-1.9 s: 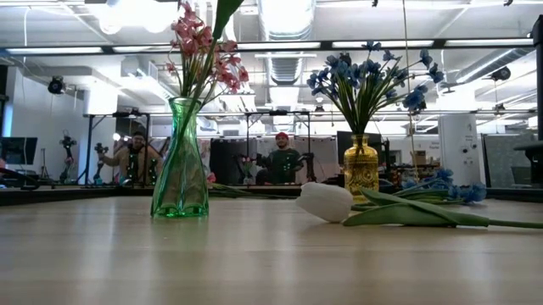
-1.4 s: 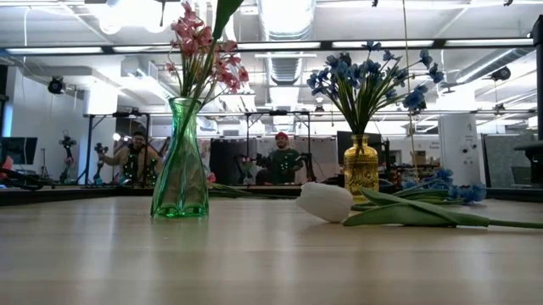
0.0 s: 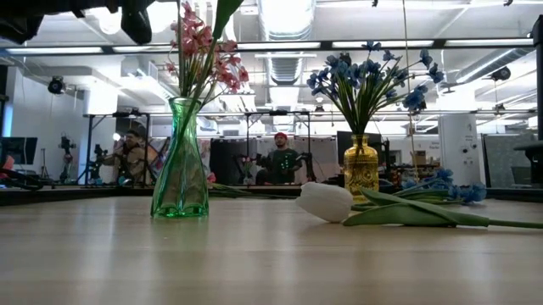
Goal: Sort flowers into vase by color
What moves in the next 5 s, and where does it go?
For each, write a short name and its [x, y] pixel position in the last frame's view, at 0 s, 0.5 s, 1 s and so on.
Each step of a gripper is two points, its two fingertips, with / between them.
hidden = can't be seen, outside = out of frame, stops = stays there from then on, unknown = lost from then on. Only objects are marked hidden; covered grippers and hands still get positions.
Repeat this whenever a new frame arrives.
tulip with long stem and green leaves: [180, 3] [187, 13] [191, 25] [187, 40] [183, 55] [179, 69] stops
robot's left gripper: outside outside [200, 6]/[200, 6] [201, 15]/[200, 10] [197, 37]/[193, 20] [173, 63]/[160, 34] [154, 61]/[141, 30] [153, 64]/[141, 35] [152, 72]/[142, 47] [151, 77]/[141, 53] [153, 63]/[145, 36]
robot's right gripper: outside outside outside outside outside outside [337, 4]/[342, 30] [381, 82]/[379, 94] [352, 124]/[356, 121] [403, 176]/[394, 167] [391, 195]/[378, 186]

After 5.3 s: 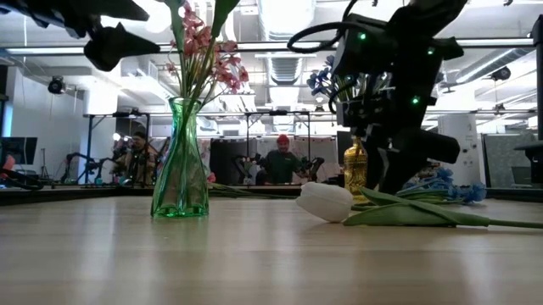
blue flower bunch: [434, 191] [436, 191] [509, 197] stops
robot's left gripper: [157, 49]/[148, 21] [159, 51]/[151, 26] [158, 56]/[151, 34] [154, 68]/[149, 48] [154, 73]/[149, 54] [154, 77]/[150, 59] [155, 80]/[150, 63] stops
robot's right gripper: [384, 198]/[372, 190] [398, 210]/[391, 207] [469, 169]/[459, 169] [389, 86]/[382, 91] [390, 55]/[387, 61] [435, 153]/[436, 153] [431, 204]/[431, 204] [443, 210]/[443, 210] [442, 209]/[442, 209] [411, 171]/[411, 171] [409, 193]/[409, 193]

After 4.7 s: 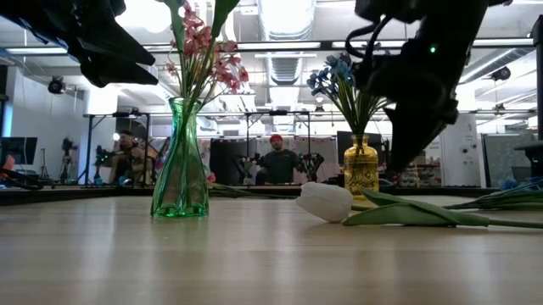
blue flower bunch: [509, 197] [509, 197] [509, 197] [509, 197] [507, 196] [487, 195] [464, 192] stops
robot's left gripper: [155, 81]/[152, 64] [155, 81]/[152, 64] [155, 81]/[152, 64] [155, 81]/[152, 65] [155, 82]/[151, 66] [155, 82]/[153, 66] [155, 82]/[153, 66] [155, 83]/[153, 67] [155, 83]/[153, 67] [155, 83]/[153, 68] [156, 82]/[155, 75]
robot's right gripper: [400, 170]/[400, 170] [414, 196]/[414, 196] [452, 194]/[452, 194] outside outside [495, 196]/[495, 196] [408, 179]/[408, 179] [381, 206]/[381, 206] [487, 191]/[487, 191] [510, 161]/[510, 161] [489, 172]/[516, 174]

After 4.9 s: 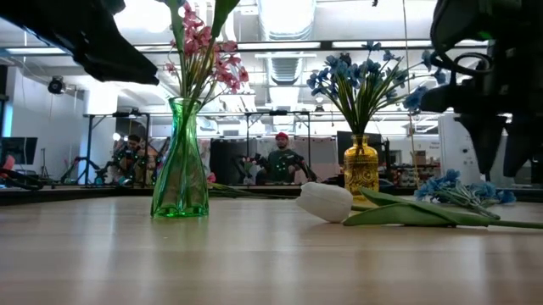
blue flower bunch: [462, 193] [462, 193] [461, 193] [455, 195] [461, 190] [469, 172] [434, 130] [387, 82] [340, 27] [322, 7] [332, 21]
robot's left gripper: [157, 81]/[155, 72] [150, 87]/[152, 87] [150, 88]/[152, 88] [149, 90]/[151, 91] [148, 92]/[150, 93] [146, 94]/[149, 95] [146, 95]/[149, 94] [145, 95]/[149, 93] [145, 94]/[150, 93] [146, 94]/[151, 91] [146, 91]/[154, 87]
robot's right gripper: [493, 171]/[513, 173] [452, 190]/[504, 193] [449, 208]/[498, 206] [480, 210]/[499, 208] [502, 204]/[503, 204] [528, 167]/[529, 167] [446, 90]/[447, 91] [373, 44]/[374, 44] [336, 32]/[337, 33] outside [327, 29]/[327, 29]

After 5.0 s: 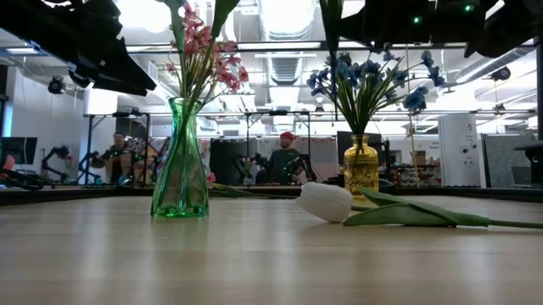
blue flower bunch: [332, 21] [339, 36] [341, 43] [340, 51] [340, 55] [341, 56] [345, 59] [346, 59] stops
robot's right gripper: [327, 29]/[327, 29] [337, 47]/[337, 47] [339, 52]/[340, 52] [339, 61]/[340, 61] [340, 62]/[340, 62] [340, 67]/[341, 67] [342, 69]/[347, 70] [341, 69]/[349, 70] [339, 66]/[345, 67] [341, 69]/[343, 70] [342, 67]/[349, 68]

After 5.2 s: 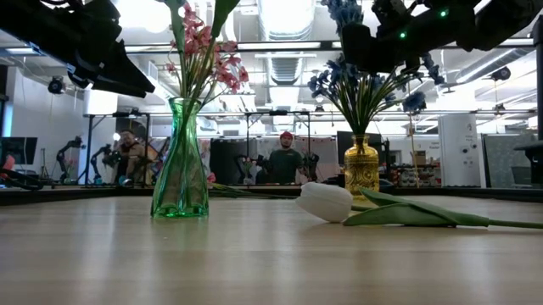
blue flower bunch: [350, 56] [350, 59] [352, 65] [353, 72] [353, 67] [354, 72] [355, 76] [356, 81] [358, 87] [357, 90] [355, 93]
robot's right gripper: [342, 67]/[350, 68] [346, 71]/[348, 72] [348, 78]/[349, 78] [349, 85]/[350, 85] [345, 76]/[353, 77] [347, 64]/[356, 66] [353, 64]/[353, 64] [355, 73]/[355, 73] [357, 79]/[357, 79] [354, 91]/[354, 91] [352, 95]/[352, 95]

